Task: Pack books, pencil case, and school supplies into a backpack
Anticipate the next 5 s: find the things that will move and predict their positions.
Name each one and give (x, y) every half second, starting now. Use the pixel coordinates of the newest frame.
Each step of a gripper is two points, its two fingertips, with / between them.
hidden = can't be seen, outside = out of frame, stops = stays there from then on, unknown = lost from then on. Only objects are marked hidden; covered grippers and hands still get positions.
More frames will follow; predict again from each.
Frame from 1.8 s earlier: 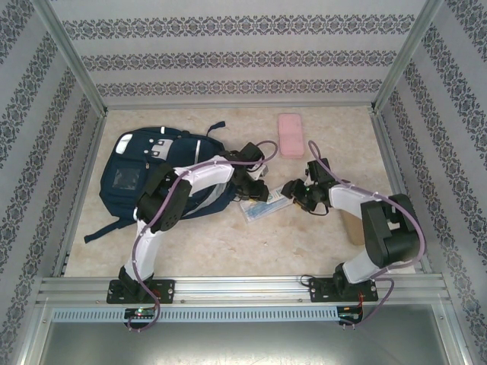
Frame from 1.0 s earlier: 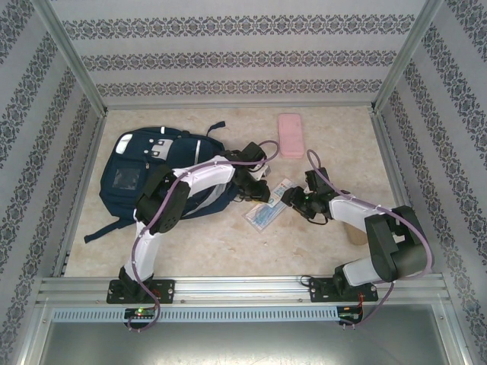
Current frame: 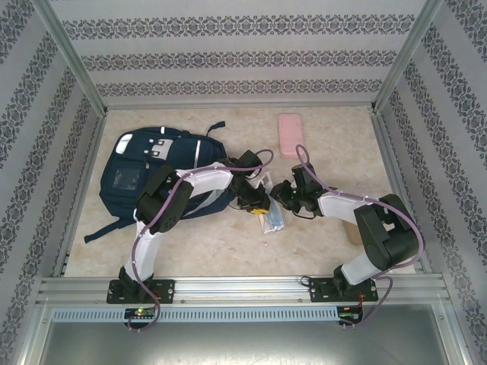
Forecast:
clear packet of blue stationery: (269, 203) (268, 199) (268, 197) (268, 197) hidden hidden hidden (183, 182) (179, 182) hidden hidden
robot's left gripper: (254, 207)/(258, 206) (241, 190)/(246, 190) (205, 159)/(215, 162) (206, 164)/(206, 164) (172, 132)/(173, 132) (172, 135)/(173, 134) (175, 138)/(175, 138) (176, 138)/(176, 138) (177, 138)/(177, 138) stops
robot's right gripper: (271, 195)/(276, 199) (274, 195)/(274, 195) (277, 189)/(277, 190) (272, 185)/(273, 185) (240, 156)/(240, 156) (184, 153)/(185, 154) (172, 157)/(180, 165) (189, 158)/(197, 164) (183, 175)/(187, 178) (172, 163)/(172, 163) (170, 162)/(178, 168)

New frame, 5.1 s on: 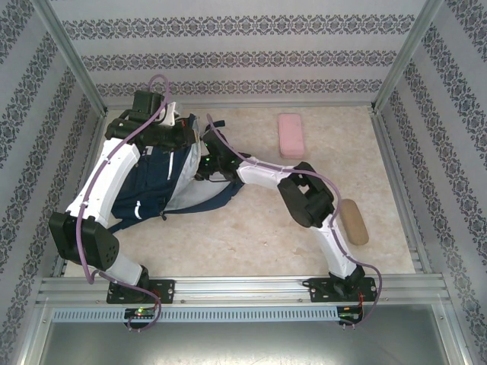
pink pencil case: (291, 135) (291, 135) (291, 135) (290, 136) (290, 137) (289, 137) (288, 137) (288, 144) (266, 165) (259, 175) (259, 175)
robot's right gripper: (174, 164)/(183, 170) (220, 159)/(231, 166) (271, 144)/(295, 149) (281, 147)/(305, 146) (283, 146)/(307, 145) (278, 147)/(302, 146) (279, 148)/(302, 147) (279, 155)/(302, 154) (259, 163)/(282, 163) (251, 176)/(276, 176) (249, 182)/(273, 182)

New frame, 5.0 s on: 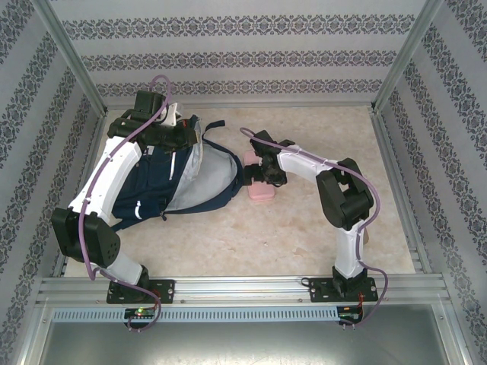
pink pencil case: (259, 175) (257, 176) (256, 177) (255, 177) (251, 176) (250, 175) (252, 174) (254, 173) (243, 163) (238, 158) (228, 155)
robot's left gripper: (181, 140)/(182, 140) (181, 140)/(182, 140) (181, 140)/(181, 139) (181, 140)/(182, 139) (181, 140)/(182, 140) (180, 139)/(181, 139) (180, 139)/(181, 139) (184, 144)/(185, 144) (195, 157)/(195, 157) stops
robot's right gripper: (249, 182)/(273, 182) (247, 183)/(270, 181) (255, 182)/(273, 183) (247, 192)/(271, 189) (243, 191)/(268, 185) (241, 191)/(265, 186) (254, 189)/(271, 190) (253, 185)/(270, 192) (241, 170)/(252, 180) (236, 171)/(242, 177) (240, 171)/(244, 175)

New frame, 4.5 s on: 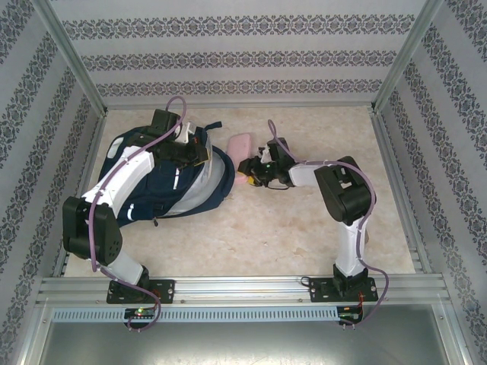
navy backpack: (167, 174) (168, 173) (170, 172) (170, 172) (170, 172) (170, 172) (175, 173) (185, 176) (189, 178) (193, 179) (193, 179)
pink pencil case: (238, 158) (228, 155) (219, 152) (209, 155) (201, 161) (192, 166) (197, 172) (210, 174) stops
robot's left gripper: (195, 157)/(195, 157) (194, 156)/(195, 156) (184, 136)/(184, 136) (178, 133)/(179, 132) (178, 133)/(179, 133) (180, 134)/(181, 134) (181, 134)/(181, 134) (184, 134)/(184, 134) (183, 136)/(183, 136) (183, 139)/(183, 139) (186, 142)/(187, 141)
robot's right gripper: (237, 171)/(243, 177) (240, 171)/(244, 175) (237, 165)/(242, 169) (203, 179)/(208, 183) (204, 178)/(209, 183) (181, 179)/(186, 183) (185, 175)/(202, 188) (212, 171)/(233, 181) (218, 172)/(225, 176) (242, 158)/(251, 164) (316, 184)/(334, 196)

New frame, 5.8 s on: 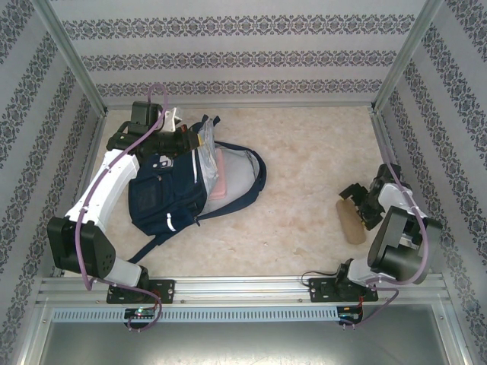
brown glasses case: (351, 221) (337, 220) (323, 211) (277, 179) (247, 166) (240, 173) hidden hidden hidden hidden hidden
robot's left gripper: (187, 141)/(187, 141) (188, 141)/(189, 141) (188, 141)/(188, 141) (188, 141)/(188, 141) (185, 139)/(186, 139) (185, 139)/(185, 139) (177, 143)/(192, 137) (158, 182)/(171, 174) (155, 235)/(164, 222) (159, 229)/(163, 222) (157, 221)/(158, 221)
robot's right gripper: (344, 200)/(362, 221) (321, 206)/(341, 224) (320, 212)/(334, 220) (265, 164)/(280, 168) (229, 168)/(244, 170) (223, 177)/(247, 179) (248, 161)/(273, 165) (243, 171)/(269, 172) (218, 200)/(239, 195) (207, 215)/(225, 209) (192, 231)/(201, 226)

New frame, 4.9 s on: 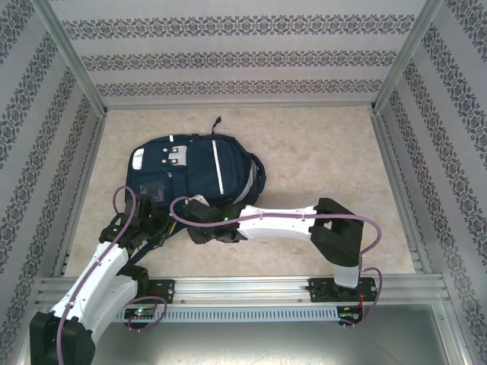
navy backpack: (193, 182) (193, 182) (193, 182) (193, 182) (192, 182) (193, 181) (194, 175) (195, 171) stops
robot's left gripper: (157, 221)/(158, 221) (157, 221)/(158, 221) (157, 220)/(157, 220) (157, 219)/(157, 219) (153, 217)/(153, 216) (153, 211)/(153, 211) (159, 214)/(159, 214) (164, 209)/(164, 209) (165, 206)/(165, 206) stops
robot's right gripper: (194, 231)/(204, 226) (186, 229)/(196, 224) (192, 232)/(203, 226) (195, 224)/(201, 221) (211, 220)/(212, 220) (213, 218)/(219, 215) (209, 209)/(214, 207) (206, 209)/(216, 205) (202, 218)/(211, 214) (203, 212)/(205, 211) (210, 210)/(211, 210)

